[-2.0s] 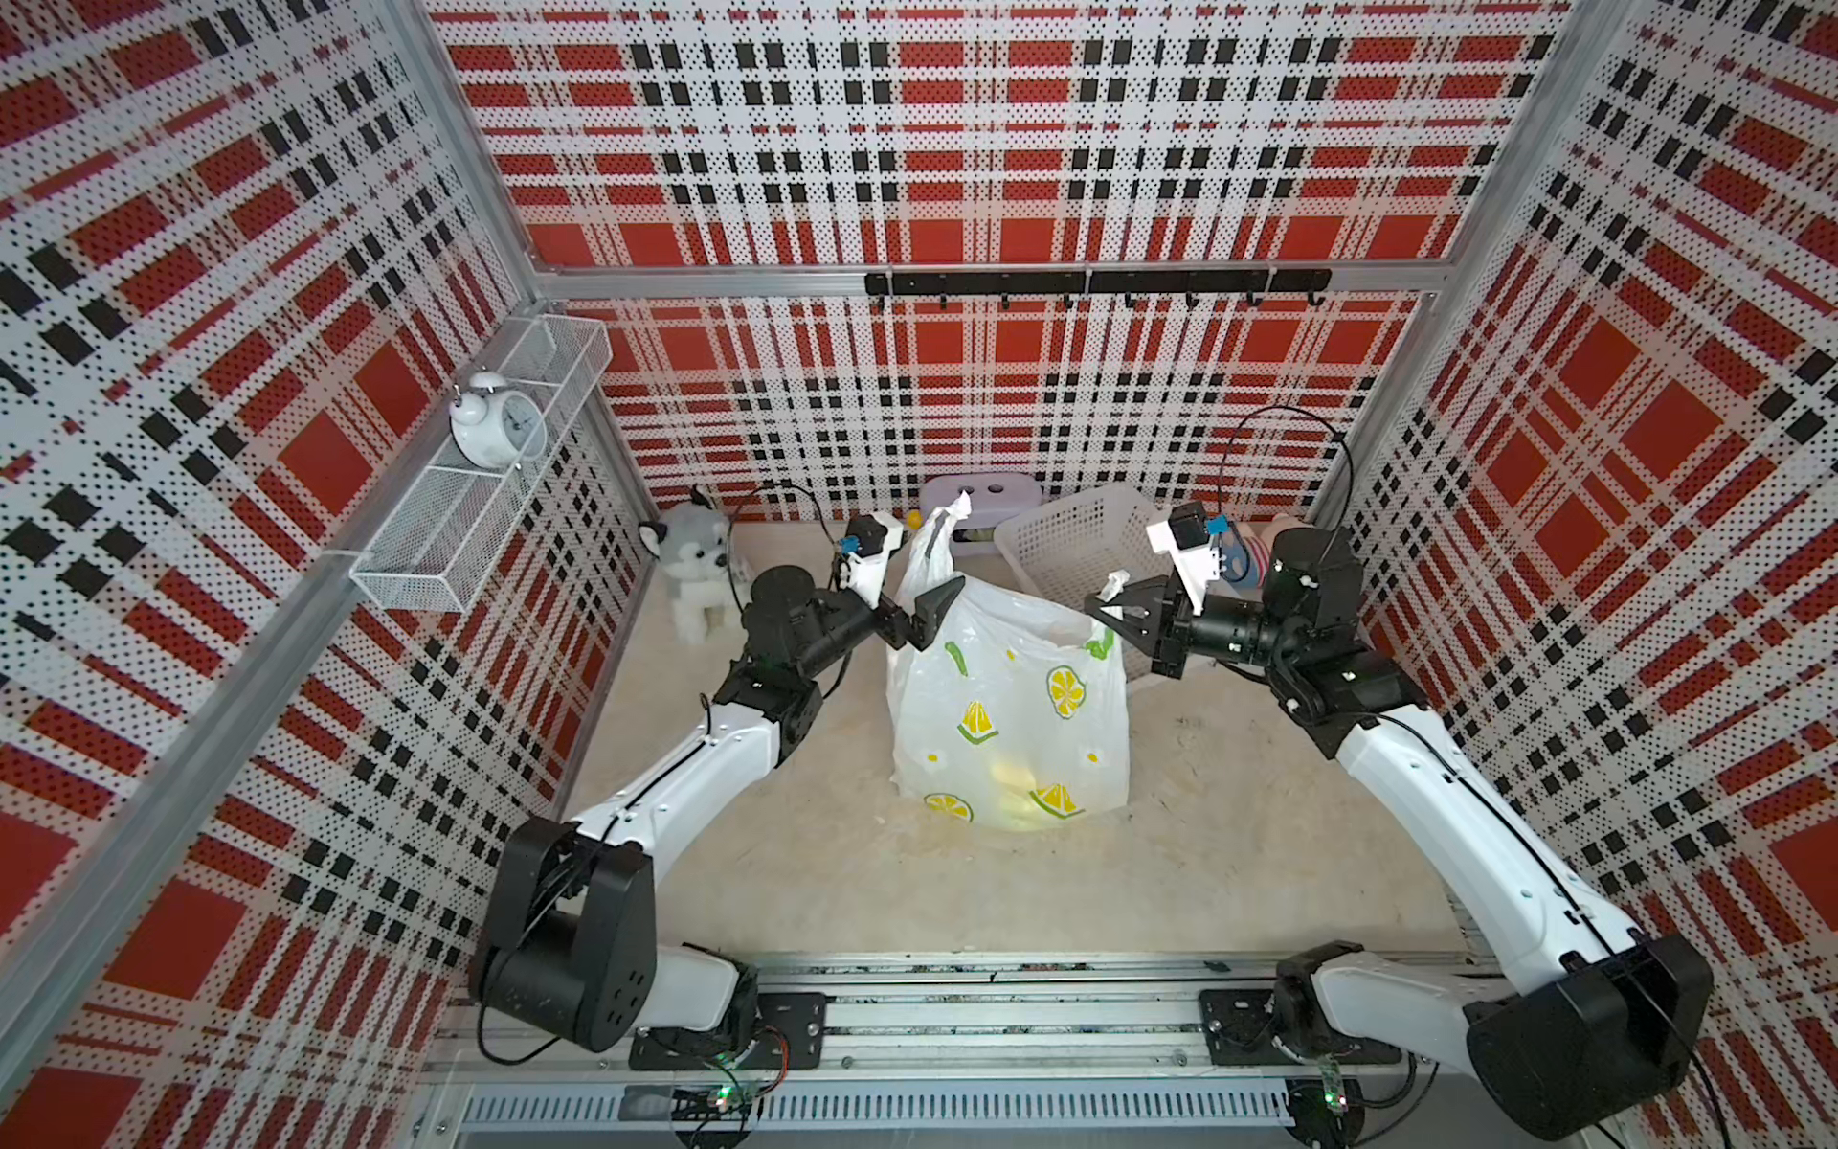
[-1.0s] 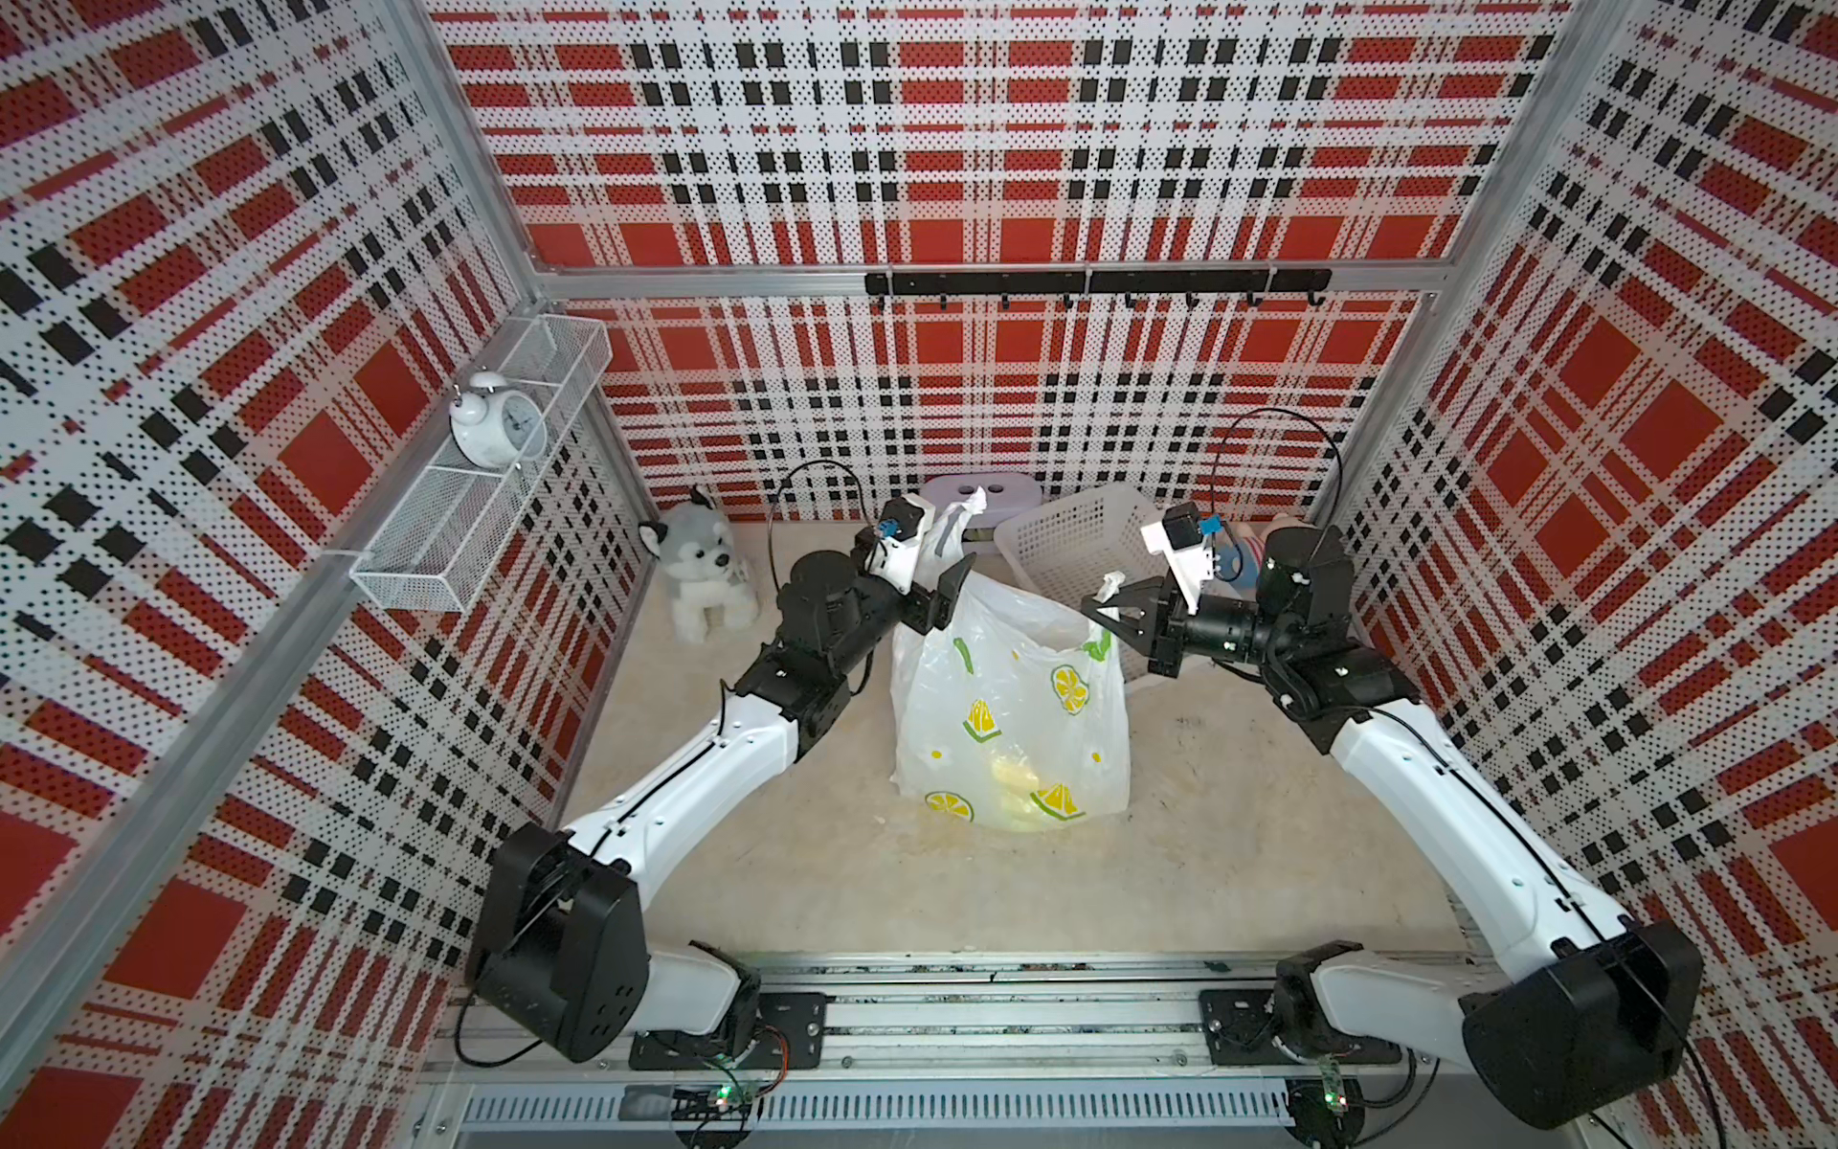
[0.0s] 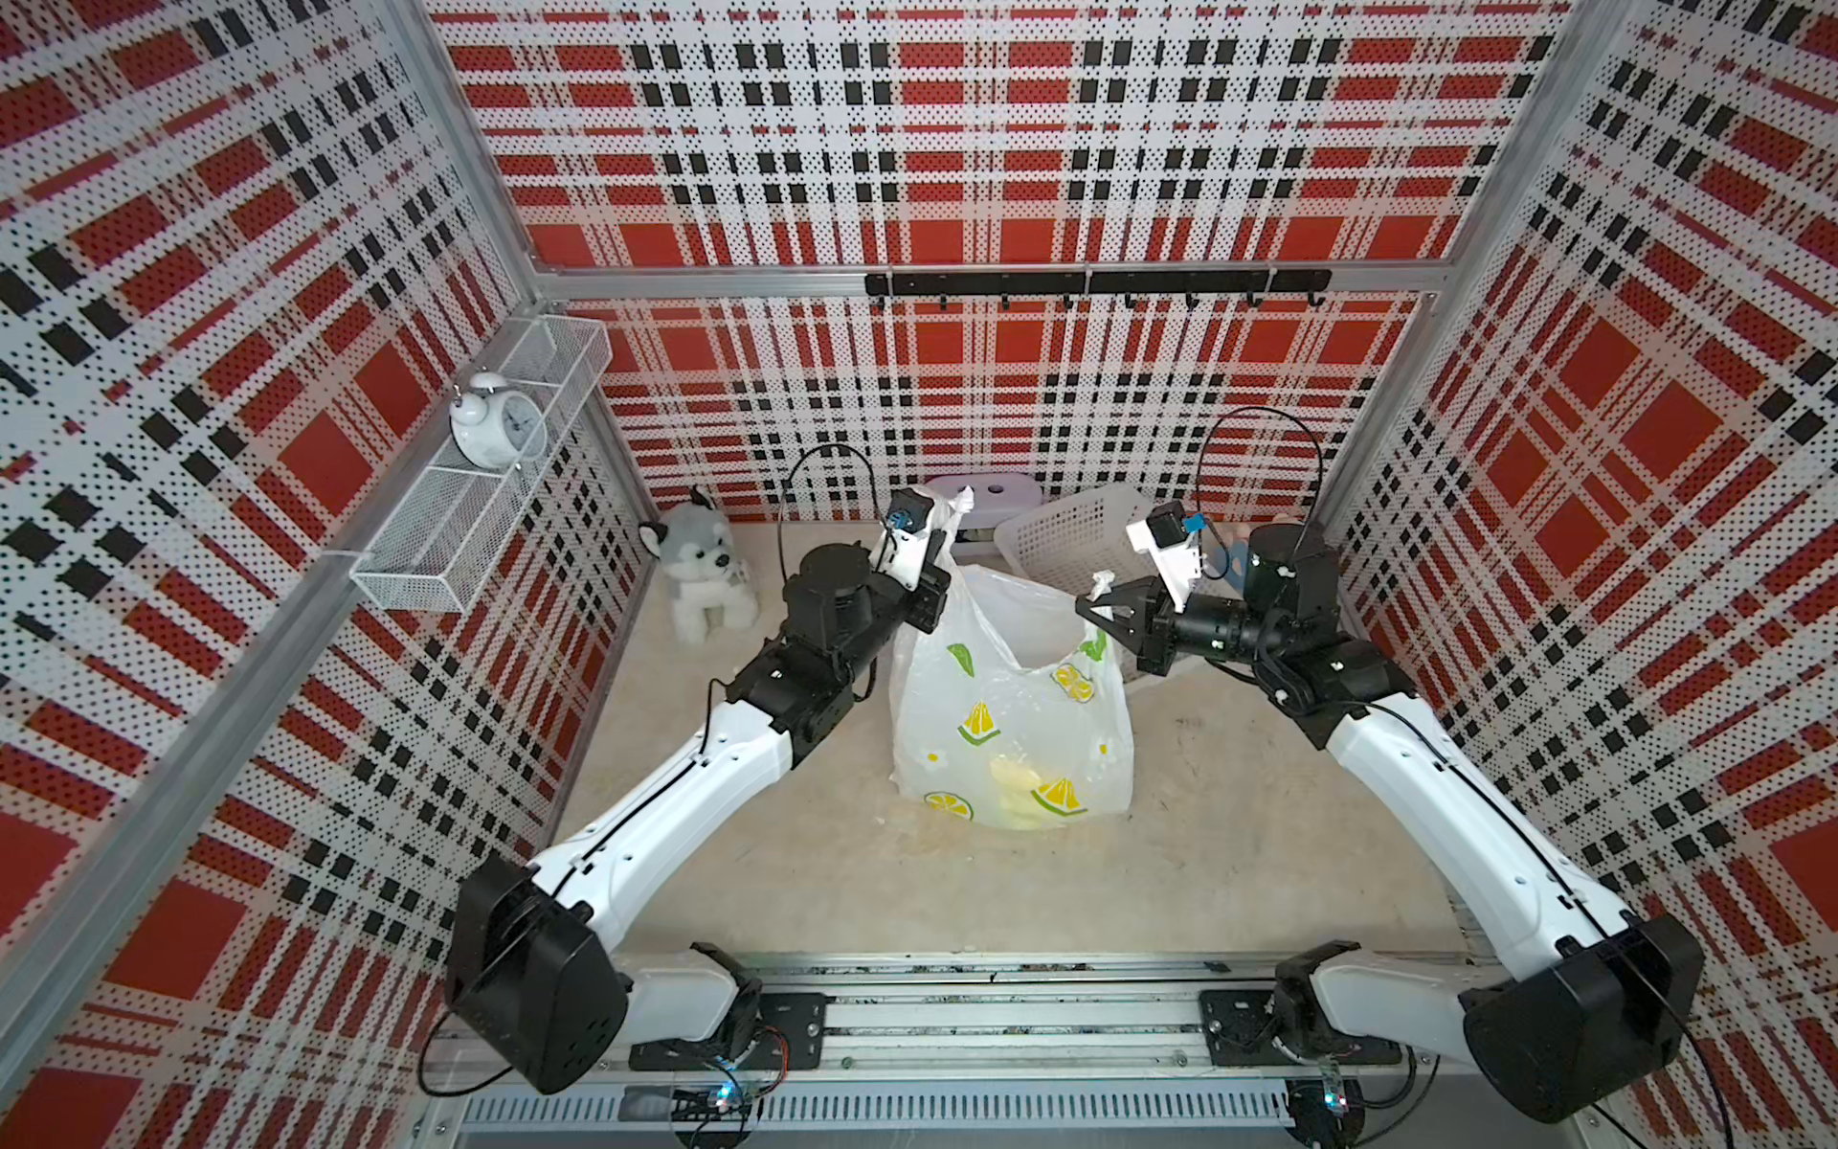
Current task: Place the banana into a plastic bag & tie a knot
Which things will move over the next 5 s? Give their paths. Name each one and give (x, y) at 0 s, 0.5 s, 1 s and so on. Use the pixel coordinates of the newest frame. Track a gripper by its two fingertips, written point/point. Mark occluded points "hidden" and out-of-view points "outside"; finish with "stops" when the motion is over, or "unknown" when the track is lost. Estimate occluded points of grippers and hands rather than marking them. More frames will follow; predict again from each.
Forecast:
robot's left gripper: (942, 536)/(944, 538) (989, 593)/(991, 595) (1004, 606)/(1006, 608) (1012, 601)/(1014, 602) (1017, 603)/(1019, 605) (1022, 612)/(1023, 613) (1019, 615)/(1025, 622) (998, 605)/(1025, 635) (961, 588)/(1005, 636) (921, 534)/(987, 582) (946, 541)/(1010, 586)
robot's right gripper: (1076, 606)/(1077, 605) (1068, 628)/(1069, 626) (1069, 650)/(1088, 617) (1103, 640)/(1134, 597) (1090, 635)/(1119, 606) (1066, 641)/(1067, 639) (1056, 654)/(1057, 652) (1055, 645)/(1056, 644) (1053, 639)/(1054, 638) stops

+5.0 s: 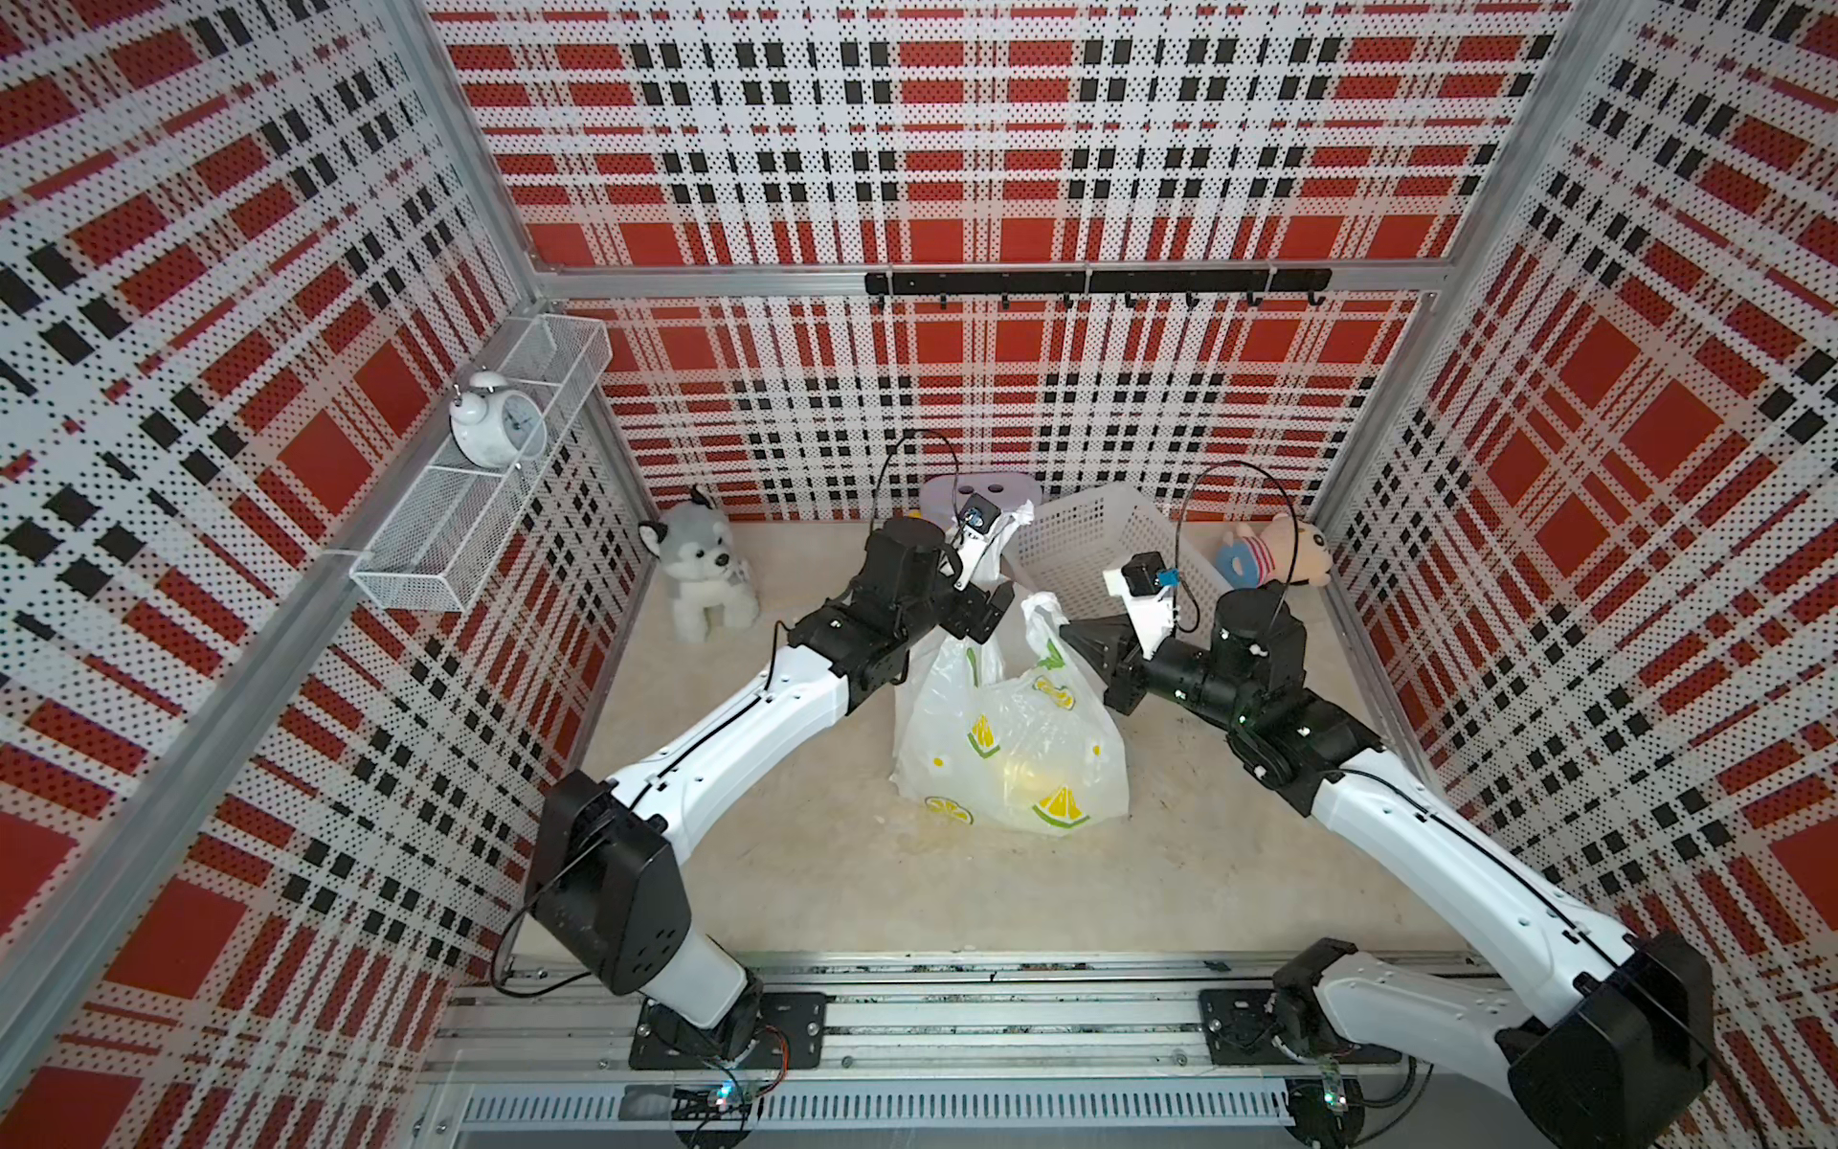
robot's left gripper: (946, 541)/(1010, 586) (945, 534)/(997, 566) (978, 557)/(980, 558) (1008, 598)/(1009, 600) (997, 618)/(1015, 638) (989, 612)/(1017, 643) (991, 612)/(1020, 648) (1012, 621)/(1024, 636) (1025, 621)/(1027, 623) stops
robot's right gripper: (1061, 631)/(1062, 629) (1059, 635)/(1060, 633) (1058, 636)/(1059, 635) (1057, 645)/(1058, 644) (1047, 641)/(1048, 639) (1047, 637)/(1048, 635) (1048, 633)/(1049, 631) (1042, 639)/(1043, 637) (1067, 610)/(1090, 595) (1044, 522)/(1066, 514) (1008, 507)/(1018, 503)

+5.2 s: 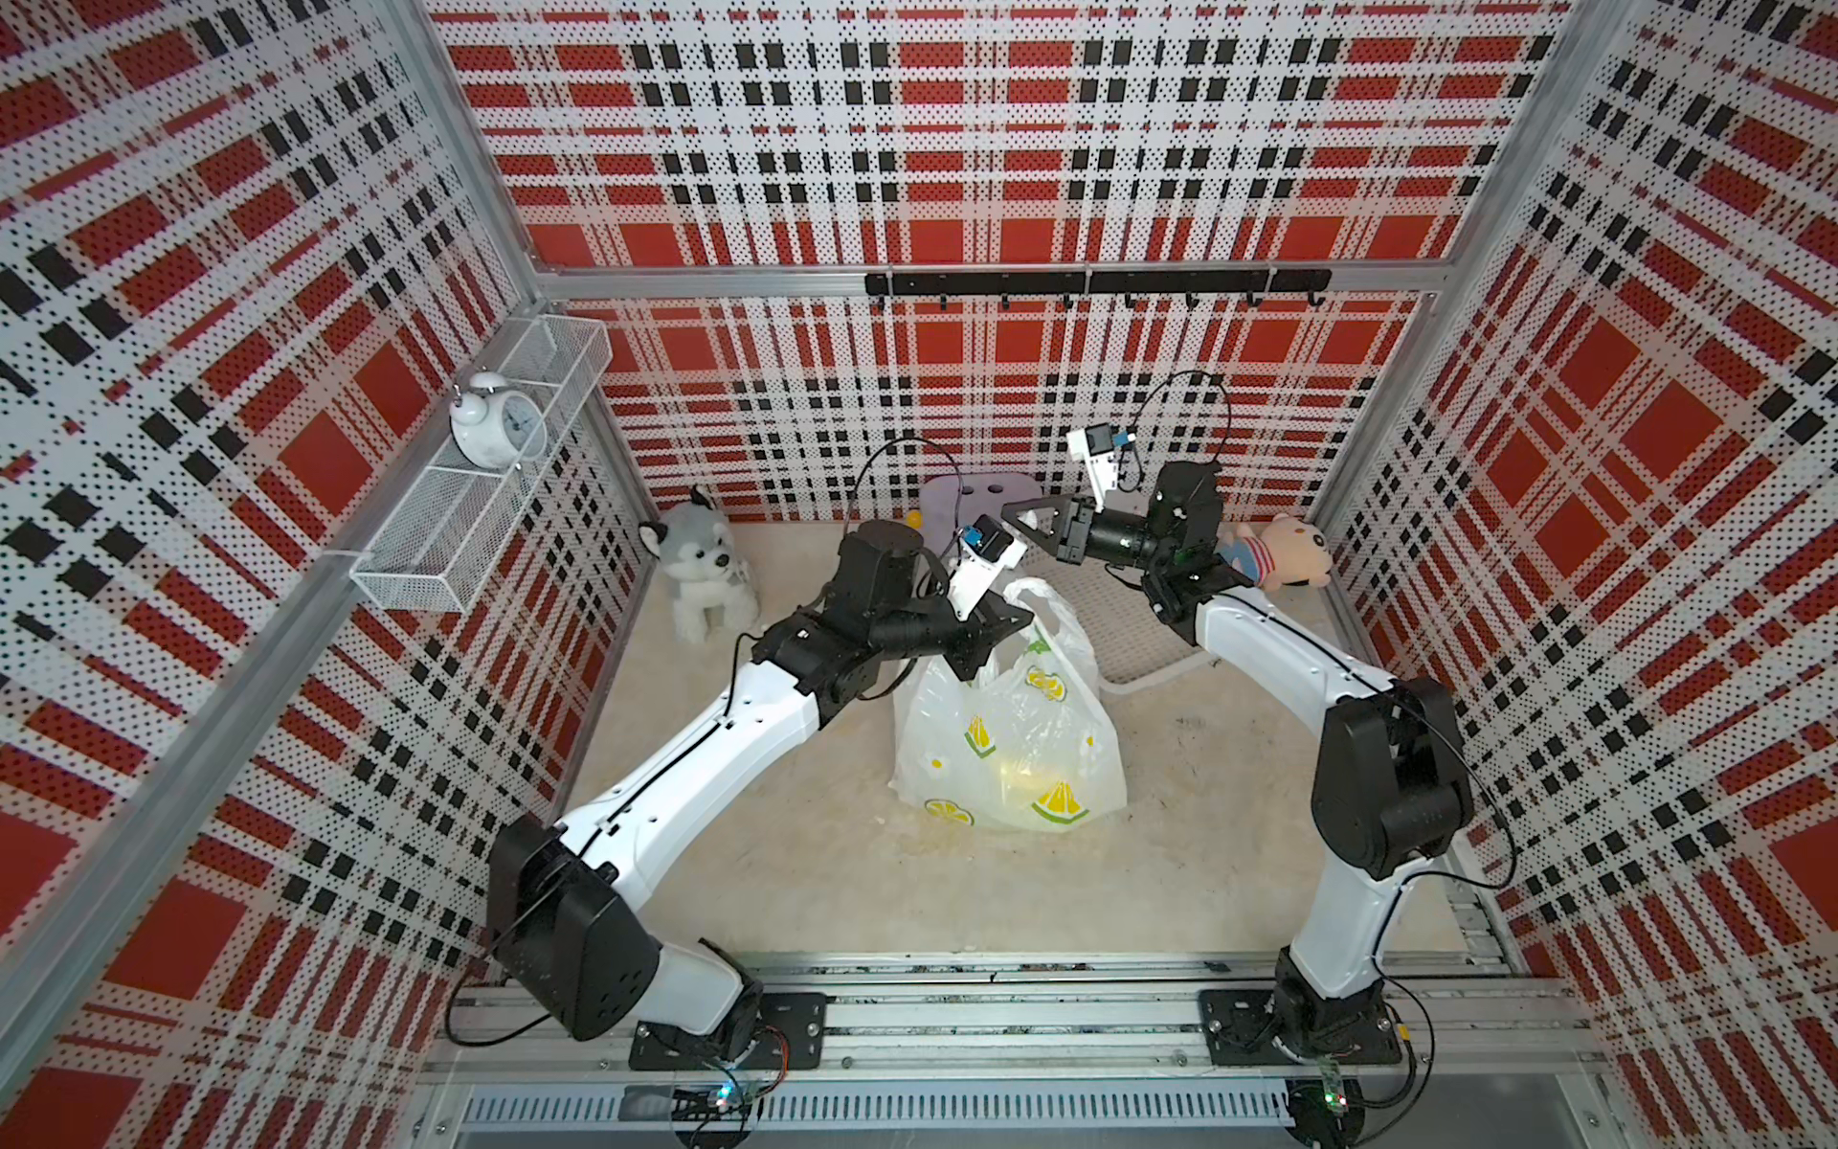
robot's left gripper: (1031, 618)/(1032, 620) (1014, 563)/(1067, 606) (982, 561)/(1048, 603) (982, 567)/(1043, 617) (998, 590)/(1052, 645) (1033, 627)/(1057, 657) (1017, 629)/(1060, 677) (1030, 645)/(1032, 648) (1014, 622)/(1031, 634) (973, 604)/(1027, 650) (938, 625)/(994, 677)
robot's right gripper: (1005, 510)/(1006, 509) (1031, 528)/(1032, 527) (1055, 553)/(1056, 552) (1066, 572)/(1067, 571) (1060, 587)/(1060, 587) (1066, 605)/(1066, 604) (1066, 608)/(1067, 607) (1066, 612)/(1066, 612) (1018, 677)/(1018, 676) stops

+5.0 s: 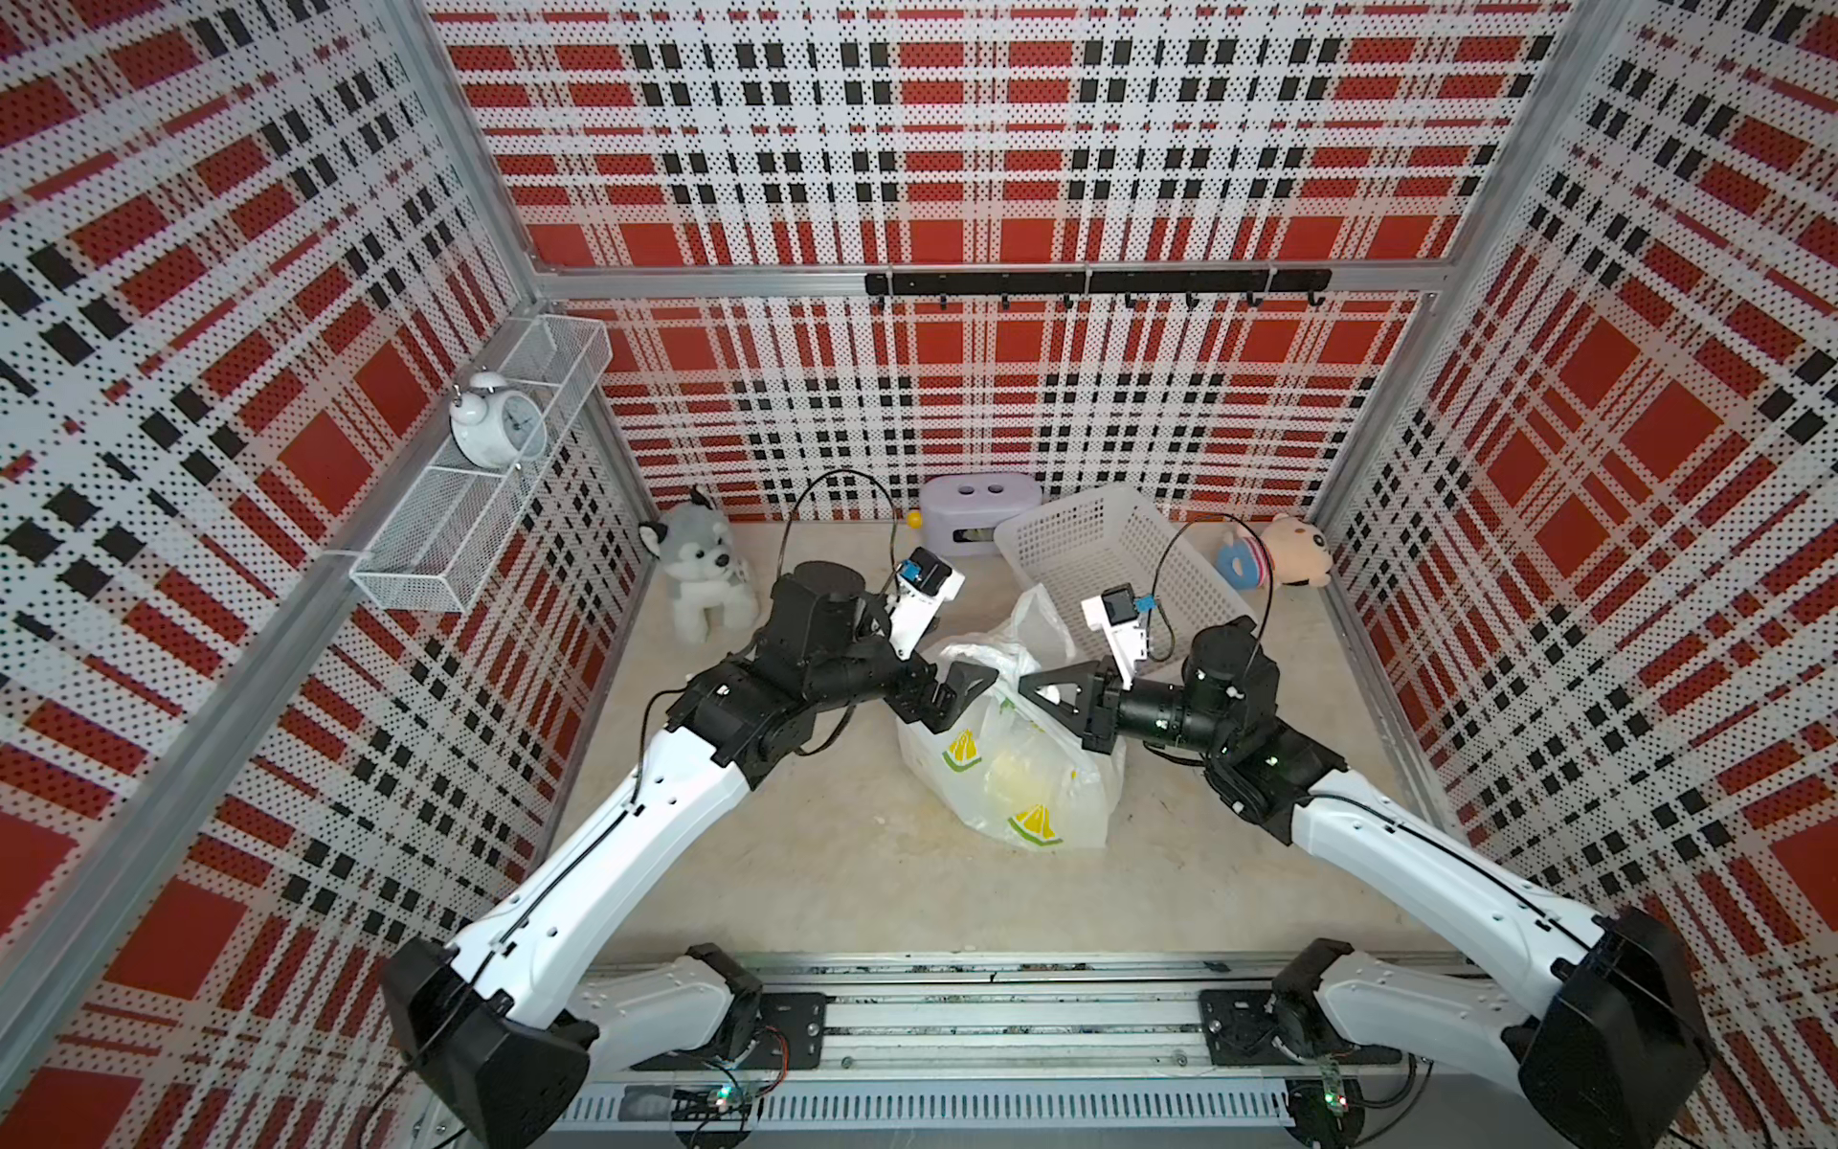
robot's left gripper: (938, 625)/(994, 677) (989, 664)/(996, 672) (999, 616)/(1009, 626) (989, 618)/(1030, 639) (1022, 641)/(1024, 641) stops
robot's right gripper: (1019, 688)/(1020, 687) (1020, 690)/(1021, 689) (1026, 678)/(1027, 677) (1011, 686)/(1012, 685) (995, 703)/(996, 701) (1017, 713)/(1032, 683) (1052, 671)/(1067, 654) (1016, 712)/(1024, 693) (993, 713)/(1004, 690) (981, 719)/(1001, 689) (996, 743)/(1018, 697)

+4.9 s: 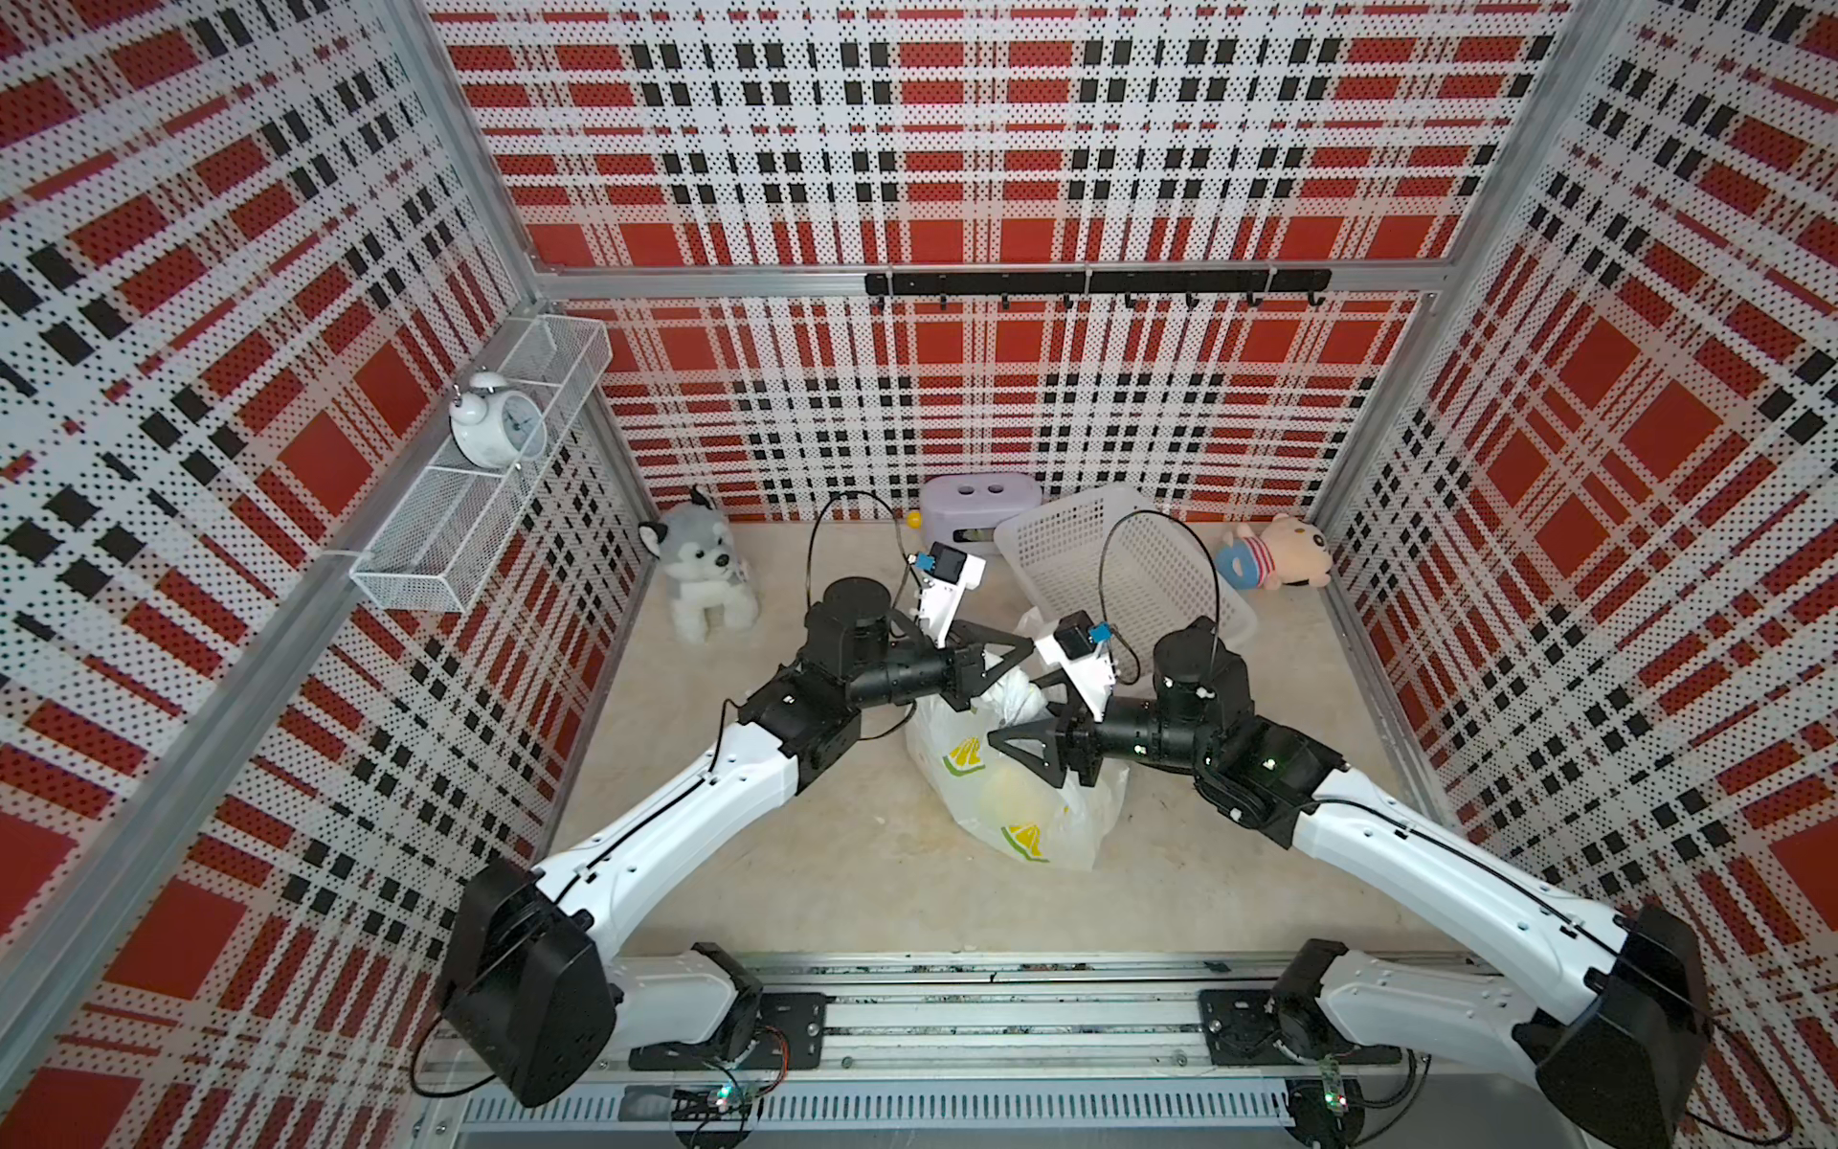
white lemon-print plastic bag: (1017, 750) (1017, 748) (1017, 747) (1017, 750) (1017, 750) (1017, 750) (1014, 752) (1016, 748) (1013, 744) (1011, 744) (987, 727)
robot's left gripper: (1028, 645)/(1029, 646) (1028, 647)/(1029, 648) (1028, 647)/(1029, 648) (1029, 649)/(1030, 649) (1029, 649)/(1031, 649) (1029, 648)/(1031, 649) (1005, 636)/(1029, 648) (898, 647)/(957, 668) (884, 714)/(953, 734) (913, 686)/(971, 719) (932, 679)/(935, 680)
robot's right gripper: (989, 739)/(1010, 698) (1023, 723)/(1041, 686) (1025, 717)/(1033, 698) (1004, 731)/(1013, 712) (985, 722)/(997, 701) (983, 711)/(994, 694) (984, 700)/(985, 699) stops

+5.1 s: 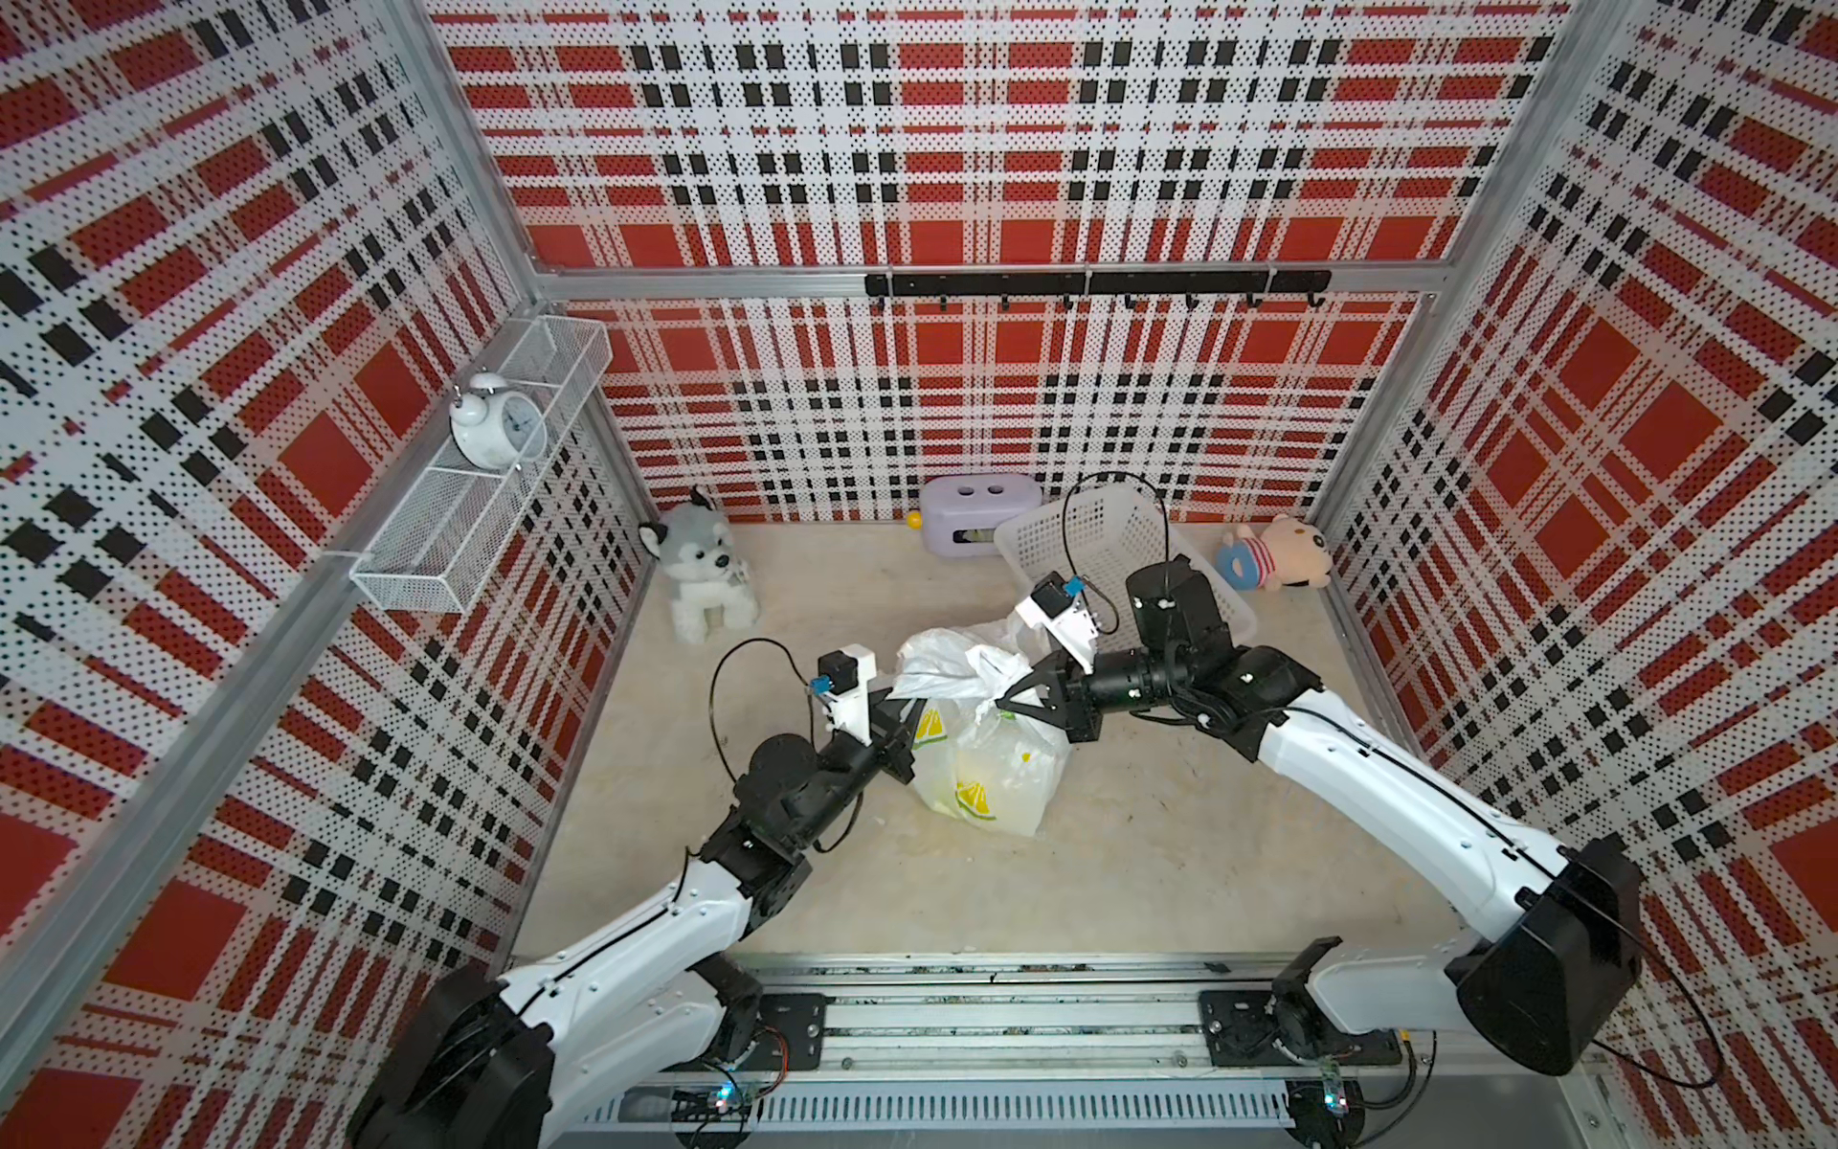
white lemon-print plastic bag: (982, 724) (974, 730) (985, 747) (997, 732) (997, 695) (997, 738) (1013, 758) (1011, 740) (1026, 751) (1014, 758) (1011, 767)
robot's left gripper: (926, 678)/(928, 679) (917, 669)/(919, 669) (951, 699)/(953, 700) (967, 733)/(971, 735) (882, 609)/(944, 609) (958, 696)/(1012, 706) (978, 720)/(1017, 735) (967, 682)/(1029, 699) (1025, 770)/(1067, 793) (982, 649)/(1023, 665) (999, 614)/(1056, 624)
robot's right gripper: (999, 698)/(1000, 697) (1011, 688)/(1012, 686) (1030, 655)/(1032, 654) (1024, 645)/(1026, 643) (1021, 632)/(1022, 630) (1028, 645)/(1029, 642) (1040, 645)/(1042, 643) (1045, 645)/(1047, 643) (1044, 654)/(1045, 652) stops

